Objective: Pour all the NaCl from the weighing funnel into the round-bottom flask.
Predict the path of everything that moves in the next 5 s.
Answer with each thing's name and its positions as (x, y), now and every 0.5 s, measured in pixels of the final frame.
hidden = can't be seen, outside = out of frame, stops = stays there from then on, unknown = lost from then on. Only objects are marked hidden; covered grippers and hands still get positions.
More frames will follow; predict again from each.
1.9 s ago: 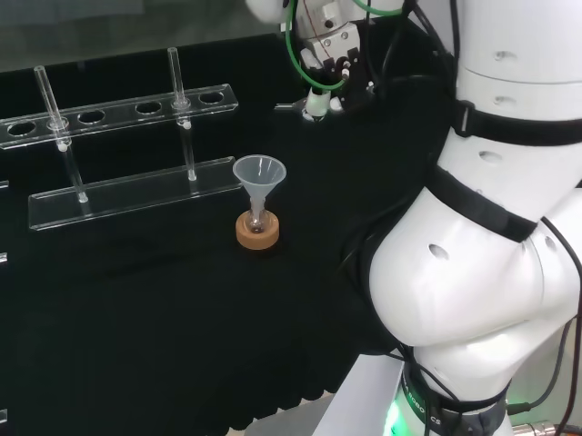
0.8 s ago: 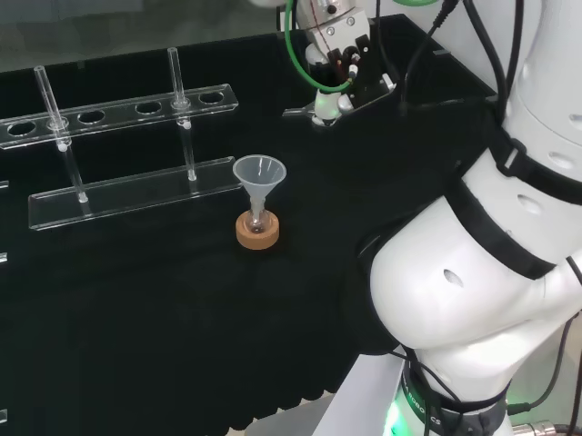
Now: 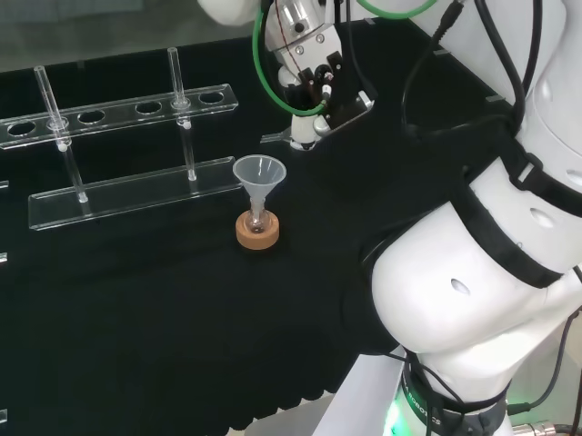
glass weighing funnel: (289, 135) (290, 151) (291, 154) (292, 154) (293, 154) (294, 144) (289, 132) (290, 130) (296, 133) (296, 140) (279, 151)
robot's hand: (308, 136) (309, 151) (310, 153) (313, 150) (312, 148) (318, 143) (306, 115) (308, 139) (307, 143) (320, 130) (290, 148)

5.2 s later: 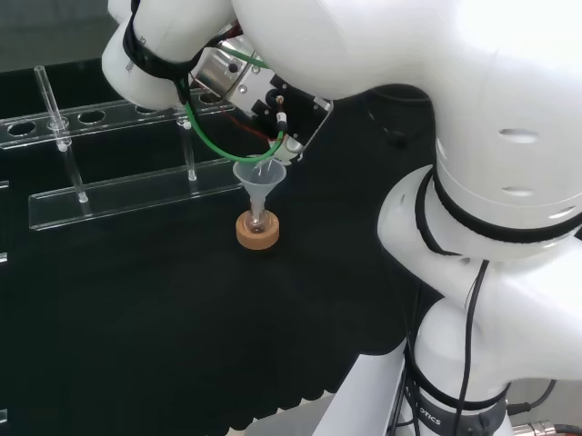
robot's hand: (295, 143) (298, 138) (299, 137) (298, 137) (299, 134) (301, 131) (296, 132) (295, 131) (292, 130) (290, 127) (290, 124)

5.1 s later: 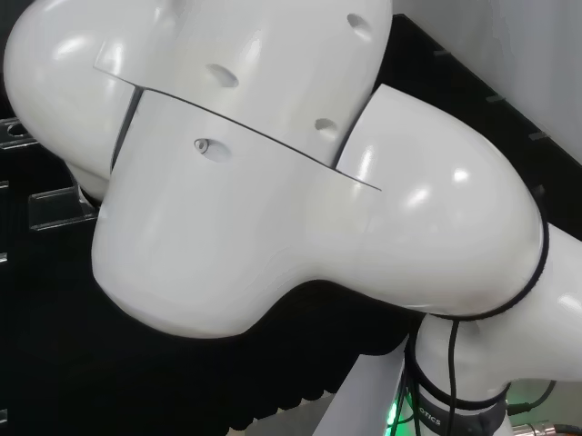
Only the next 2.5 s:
robot's hand: (290, 124) (290, 120) (293, 117) (302, 111) (311, 103) (317, 95)

